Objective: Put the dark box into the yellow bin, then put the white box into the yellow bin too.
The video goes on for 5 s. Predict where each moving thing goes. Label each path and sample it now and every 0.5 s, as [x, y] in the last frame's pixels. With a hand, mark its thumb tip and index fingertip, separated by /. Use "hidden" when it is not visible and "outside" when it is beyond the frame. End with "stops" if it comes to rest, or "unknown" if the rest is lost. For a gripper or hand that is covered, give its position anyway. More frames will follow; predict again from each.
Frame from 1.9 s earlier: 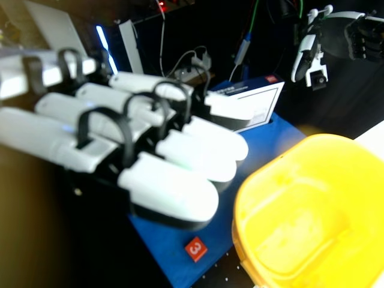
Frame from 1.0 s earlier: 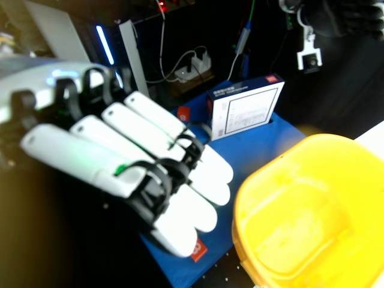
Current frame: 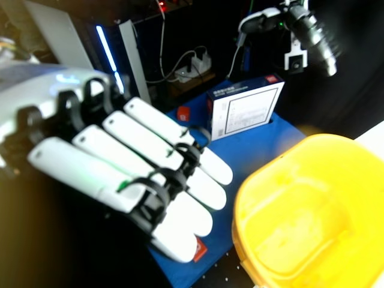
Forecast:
dark calculator box: [245, 107] [245, 107] [245, 107] [245, 108] [251, 102] [259, 95] [267, 87] [300, 76] [317, 109] [352, 140] [337, 194]
left robot hand: [132, 159]/[230, 181] [135, 159]/[231, 181] [135, 160]/[232, 181] [135, 161]/[233, 181] [138, 160]/[236, 179] [142, 158]/[240, 177] [146, 156]/[243, 175] [168, 147]/[257, 163] [174, 168]/[250, 182] [186, 144]/[269, 156] [181, 143]/[263, 157]
right robot hand: [240, 31]/[318, 41] [237, 46]/[302, 69] [231, 63]/[289, 93] [238, 79]/[285, 113] [250, 75]/[285, 108] [262, 66]/[287, 96] [274, 56]/[288, 84] [303, 39]/[321, 69] [318, 66]/[348, 99] [351, 96]/[383, 102] [338, 105]/[383, 89]

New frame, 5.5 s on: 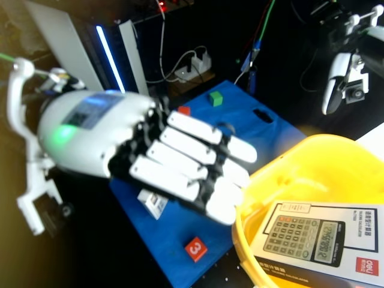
white box: [167, 172] [167, 172] [167, 172] [167, 172] [167, 172] [167, 172] [167, 172] [168, 171] [177, 165] [191, 145] [204, 119]
left robot hand: [175, 141]/[256, 158] [169, 132]/[244, 145] [167, 114]/[221, 140] [162, 127]/[220, 142] [156, 140]/[211, 158] [157, 146]/[210, 173] [157, 157]/[209, 180] [157, 162]/[196, 182] [165, 160]/[196, 179] [180, 139]/[216, 156] [195, 113]/[235, 126]
right robot hand: [326, 113]/[383, 75] [323, 107]/[383, 71] [313, 112]/[383, 81] [306, 102]/[383, 69] [300, 70]/[383, 34] [308, 43]/[383, 8] [311, 23]/[383, 1] [312, 20]/[383, 0] [313, 24]/[383, 0] [309, 45]/[379, 5] [301, 54]/[373, 8]

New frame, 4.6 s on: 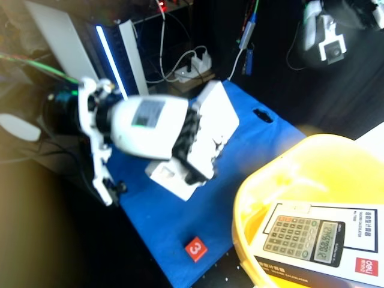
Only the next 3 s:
white box: [193, 141] [206, 114] [226, 109] [257, 129] [308, 206] [326, 208] [324, 202]
left robot hand: [183, 135]/[220, 150] [198, 108]/[239, 120] [213, 99]/[269, 114] [243, 114]/[318, 129] [281, 159]/[373, 154] [278, 158]/[372, 142] [267, 147]/[355, 134]
right robot hand: [308, 49]/[378, 6] [299, 55]/[372, 9] [285, 62]/[372, 3] [277, 54]/[364, 6] [260, 62]/[344, 8] [260, 63]/[346, 9] [261, 62]/[352, 11]

